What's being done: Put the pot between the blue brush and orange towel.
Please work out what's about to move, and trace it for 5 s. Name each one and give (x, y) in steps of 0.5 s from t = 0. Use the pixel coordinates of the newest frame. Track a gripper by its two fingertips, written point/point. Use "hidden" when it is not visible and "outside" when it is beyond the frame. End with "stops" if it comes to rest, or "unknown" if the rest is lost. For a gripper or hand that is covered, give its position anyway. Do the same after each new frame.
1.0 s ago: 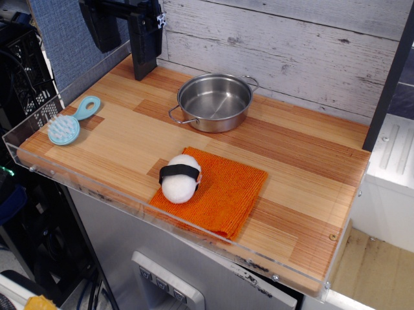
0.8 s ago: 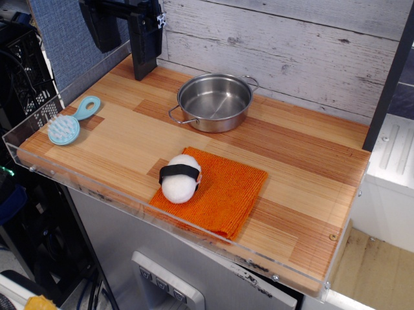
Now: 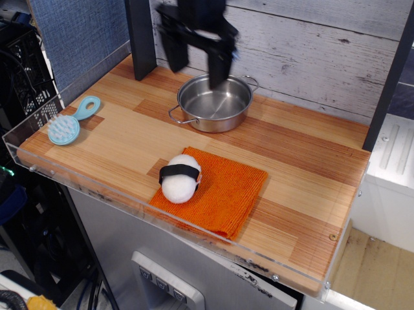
steel pot with two handles: (215, 103) (215, 103) (215, 103) (215, 103) (210, 103) (190, 92) (165, 73) (139, 69) (112, 121) (109, 141) (117, 149)
black robot gripper: (178, 70)/(217, 87) (203, 92)/(239, 108) (212, 103)/(246, 117) (214, 110)/(245, 123) (220, 116)/(239, 124) (206, 97)/(217, 102) (177, 64)/(188, 69) (148, 50)/(159, 55) (122, 112)/(133, 116) (122, 136)/(132, 141) (131, 148)/(142, 153)

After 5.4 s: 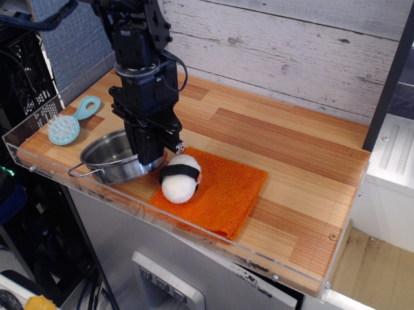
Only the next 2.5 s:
steel pot with two handles: (124, 156) (103, 143) (102, 146) (109, 151) stops
black robot gripper: (139, 158)/(149, 163) (121, 149)/(131, 153) (122, 153)/(132, 158) (122, 157)/(138, 163) (117, 146)/(151, 161) (102, 110)/(138, 126)

